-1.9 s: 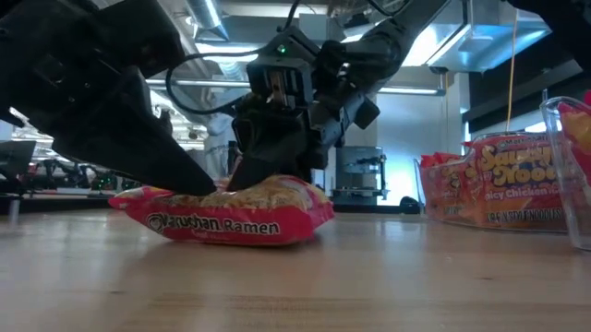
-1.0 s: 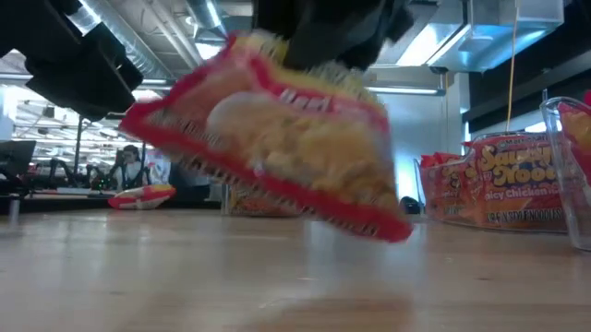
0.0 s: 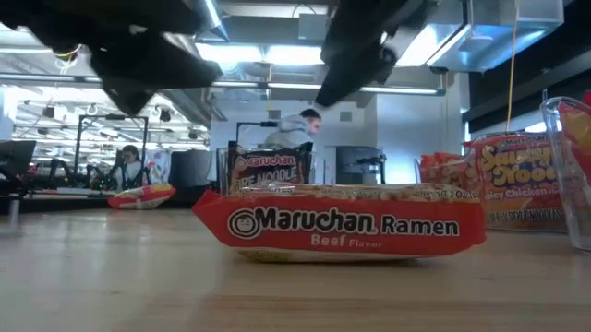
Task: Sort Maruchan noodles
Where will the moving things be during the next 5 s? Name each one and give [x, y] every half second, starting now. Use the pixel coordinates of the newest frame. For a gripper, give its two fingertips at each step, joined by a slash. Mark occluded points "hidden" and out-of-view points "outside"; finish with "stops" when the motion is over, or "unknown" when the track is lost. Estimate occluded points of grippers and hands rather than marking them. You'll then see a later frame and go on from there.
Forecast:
red and yellow beef ramen packet: [344, 222] [358, 225] [373, 228] [386, 227] [390, 227] [379, 220] [360, 199] [343, 188] [327, 181] [312, 172] [297, 168]
robot's left gripper: [215, 78]/[200, 32] [281, 191]/[275, 148] [223, 177]/[222, 159] [267, 191]/[265, 180] [224, 209]/[207, 195] [291, 198]/[292, 187] [255, 246]/[247, 249] [262, 241]/[258, 243] [263, 238]/[259, 240] stops
robot's right gripper: [328, 71]/[325, 104] [365, 194]/[362, 193] [426, 171]/[414, 184] [389, 183]/[404, 226] [368, 168]/[387, 218] [358, 128]/[374, 186] [397, 156]/[413, 199] [343, 126]/[371, 180] [296, 136]/[334, 201] [283, 103]/[323, 176] [274, 114]/[310, 185]

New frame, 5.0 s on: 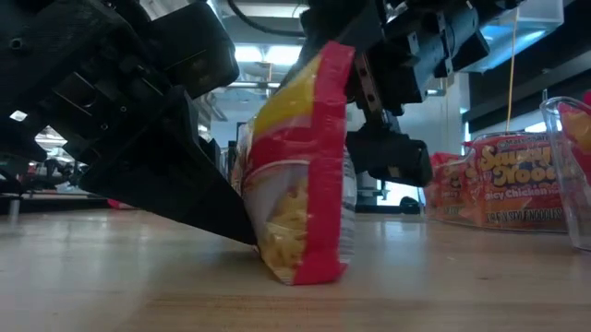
red and yellow beef ramen packet: [297, 168] [315, 176] [329, 179] [341, 186] [349, 194] [356, 197] [348, 165] [435, 58] hidden hidden hidden
robot's left gripper: [264, 237]/[262, 238] [264, 238]/[261, 239] [266, 239]/[265, 240] [267, 238]/[266, 239] [270, 236]/[269, 237] [274, 231]/[275, 229] [242, 228]/[225, 224] [199, 162]/[169, 139] [210, 156]/[186, 131] stops
robot's right gripper: [274, 114]/[310, 185] [286, 41]/[322, 151] [320, 107]/[359, 159] [292, 75]/[330, 149] [301, 155]/[345, 202] [308, 193]/[356, 239] [315, 200]/[331, 219] [409, 5]/[400, 54] outside outside outside

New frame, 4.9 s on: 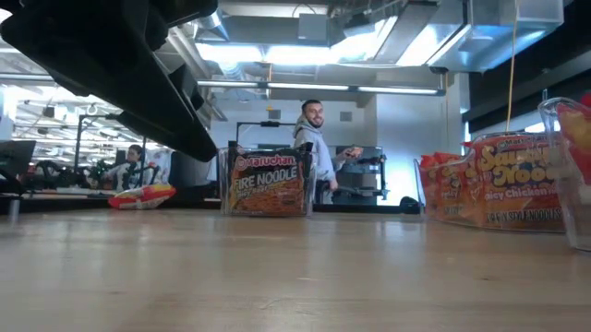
red and yellow beef ramen packet: [142, 196] [142, 196] [142, 196] [142, 196] [142, 196] [142, 196] [142, 196] [142, 196] [141, 197] [137, 198] [127, 200]
robot's left gripper: [212, 156]/[188, 131] [212, 156]/[188, 131] [212, 157]/[188, 131] [214, 156]/[191, 132] [183, 132]/[165, 121] [151, 148]/[139, 144] [176, 133]/[181, 130] [143, 144]/[155, 149] [137, 175]/[145, 183] [134, 185]/[140, 192] [123, 191]/[124, 198]
robot's right gripper: outside outside outside outside outside/[403, 36] [308, 132]/[324, 133] [311, 142]/[324, 143] [310, 147]/[324, 149] stops

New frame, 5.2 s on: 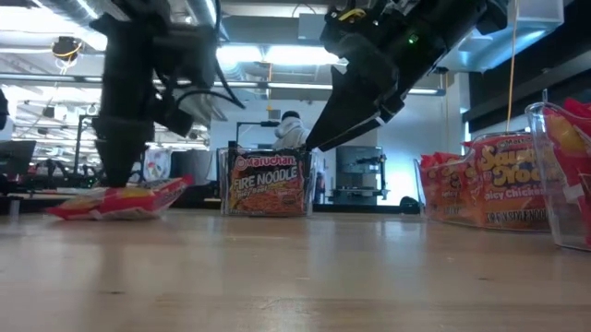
red and yellow beef ramen packet: [122, 201] [124, 205] [146, 210] [148, 210] [161, 211] [182, 212] [190, 209] [181, 199] [172, 201] [218, 130] hidden
robot's left gripper: [112, 193]/[112, 200] [129, 192]/[127, 186] [137, 136]/[125, 119] [100, 207]/[74, 208] [113, 228]/[85, 234] [125, 224]/[101, 228] [133, 219]/[109, 222] [122, 224]/[92, 228] [118, 223]/[88, 228] [92, 185]/[55, 180] [90, 183]/[51, 176]
robot's right gripper: [309, 147]/[321, 150] [306, 140]/[320, 156] [304, 96]/[322, 136] [238, 114]/[266, 169] [211, 151]/[245, 201] [214, 177]/[249, 220] [195, 180]/[230, 225] [151, 150]/[185, 196] [168, 173]/[176, 182] [212, 111]/[217, 118] outside

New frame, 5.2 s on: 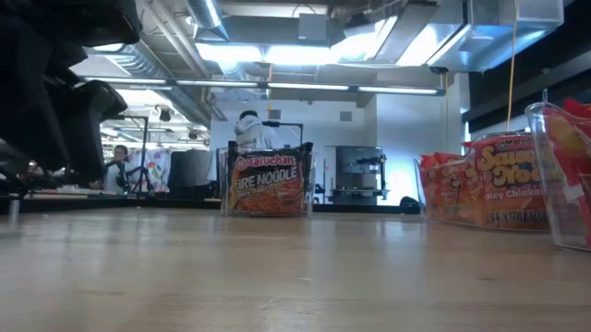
robot's left gripper: [97, 178]/[61, 169] [116, 165]/[86, 151] [125, 165]/[101, 151] [129, 163]/[107, 151] [130, 151]/[105, 134] [162, 55]/[147, 45] [177, 68]/[174, 65] [166, 70]/[164, 68] [158, 66]/[156, 64] [160, 85]/[160, 84] [160, 85]/[160, 84]
robot's right gripper: outside outside outside outside outside [505, 4]/[480, 28] [400, 27]/[400, 28] [467, 17]/[465, 19] [500, 35]/[498, 37] [504, 56]/[501, 58] [504, 59]/[501, 60]

